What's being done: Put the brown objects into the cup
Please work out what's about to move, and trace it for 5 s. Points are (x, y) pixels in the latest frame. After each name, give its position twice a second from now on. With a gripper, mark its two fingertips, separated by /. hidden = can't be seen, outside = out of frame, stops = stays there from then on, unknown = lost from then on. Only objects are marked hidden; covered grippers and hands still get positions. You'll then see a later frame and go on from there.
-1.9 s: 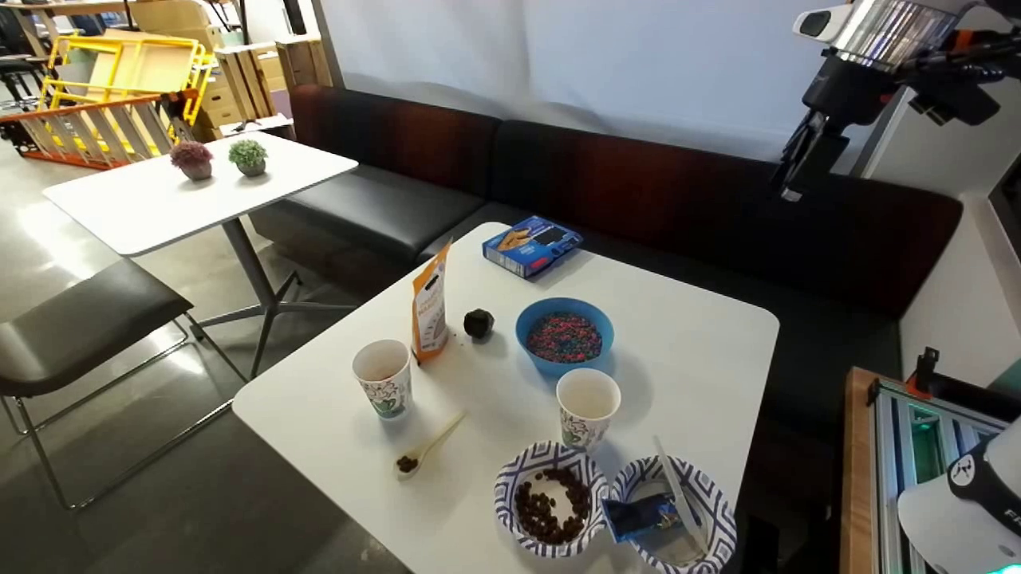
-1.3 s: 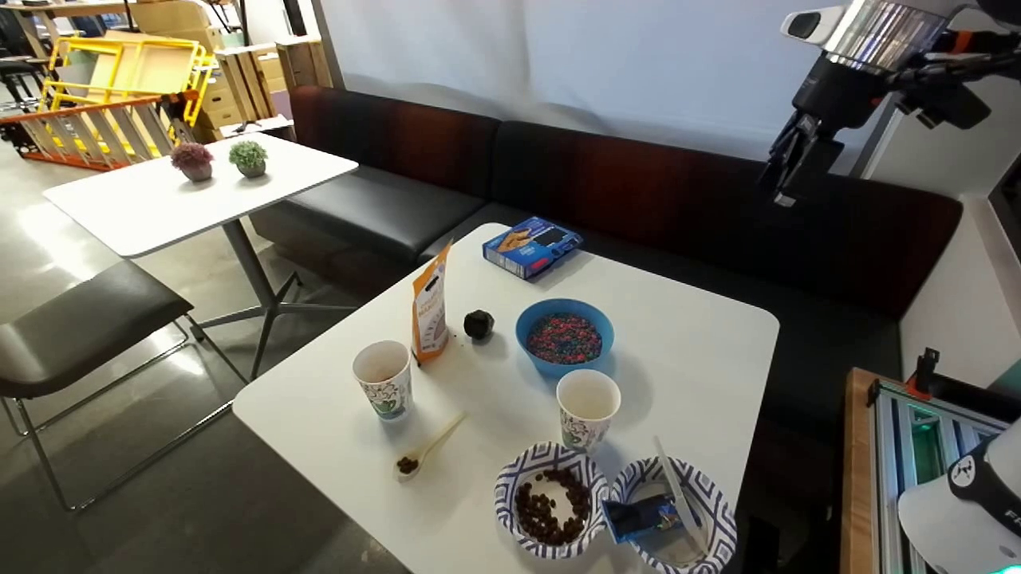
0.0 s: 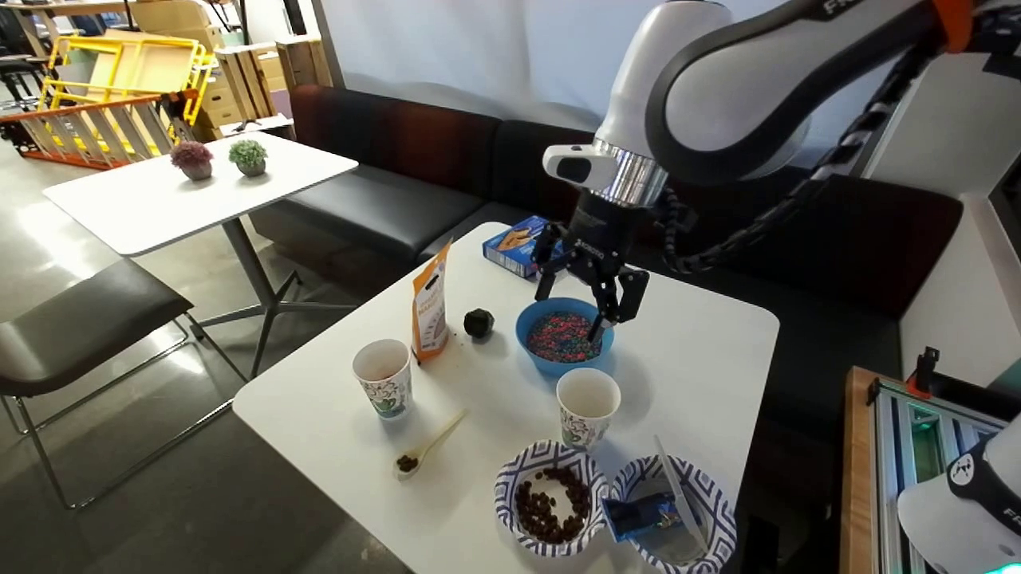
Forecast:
gripper: (543, 302)/(592, 339) (500, 326)/(550, 360) (499, 323)/(549, 357) (482, 337)/(534, 372) (464, 375)/(515, 406) (440, 393)/(487, 425) (427, 412)/(470, 441) (432, 430)/(450, 443) (426, 432)/(440, 442) (418, 428)/(435, 440) (426, 435)/(434, 440)

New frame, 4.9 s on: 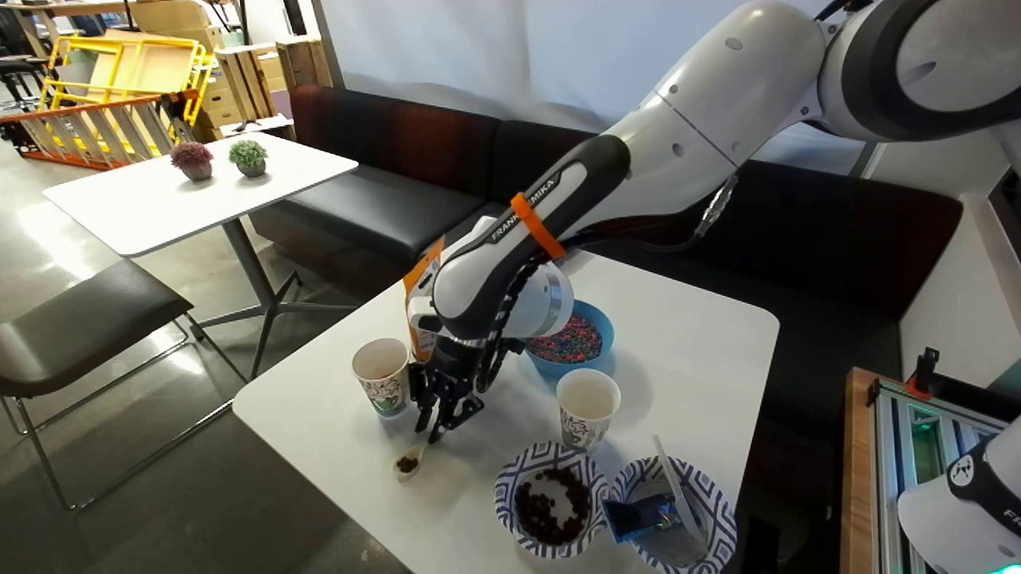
cream plastic spoon: (423, 445) (423, 445) (446, 418) (471, 389) (550, 365) (604, 368) (622, 368) (624, 363) (622, 359) (621, 356) (621, 351)
small brown pieces: (407, 464) (407, 464) (430, 437) (455, 409) (536, 383) (594, 387) (613, 386) (615, 381) (613, 378) (611, 375) (604, 386)
gripper: (421, 430)/(434, 440) (428, 436)/(434, 440) (428, 424)/(435, 428) (472, 383)/(480, 387) (556, 354)/(564, 359) (614, 360)/(623, 364) (630, 356)/(638, 360) (627, 345)/(635, 350) (622, 340)/(629, 345) (628, 335)/(636, 341) (625, 324)/(632, 330)

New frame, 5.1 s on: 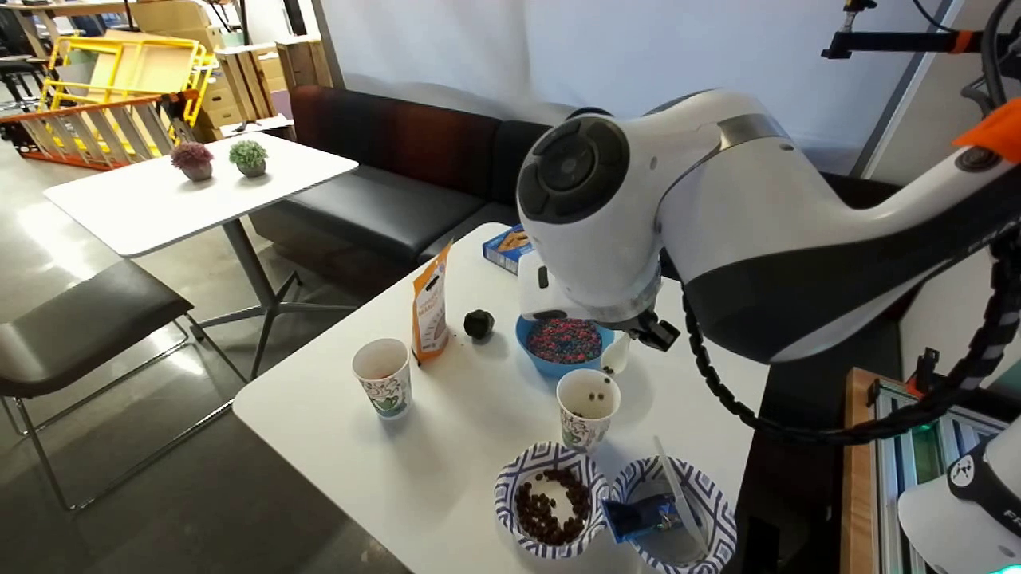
cream plastic spoon: (621, 349) (616, 353) (571, 360) (551, 354) (530, 347) (516, 346) (507, 365) (495, 391) (491, 406) (486, 421) (485, 426)
gripper: (625, 324)/(633, 329) (621, 332)/(629, 337) (576, 341)/(584, 346) (533, 354)/(542, 359) (531, 347)/(538, 353) (526, 334)/(532, 340) (514, 356)/(520, 361) (496, 386)/(501, 391) (489, 411)/(495, 415) (481, 406)/(494, 416) (475, 373)/(511, 400)

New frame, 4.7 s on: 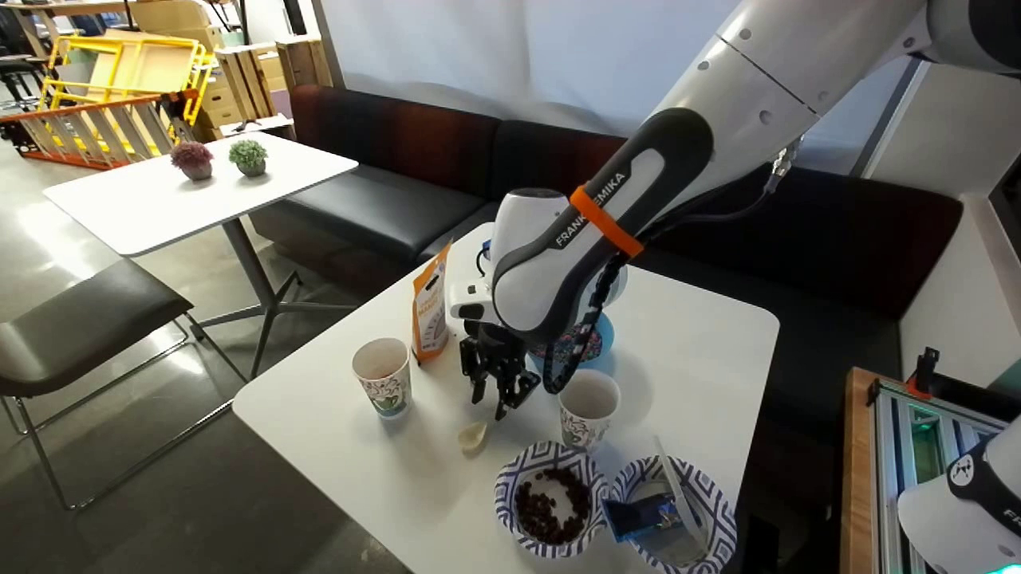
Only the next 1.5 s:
gripper: (478, 402)/(500, 416) (479, 349)/(520, 382) (579, 320)/(624, 361) (658, 331)/(703, 383)

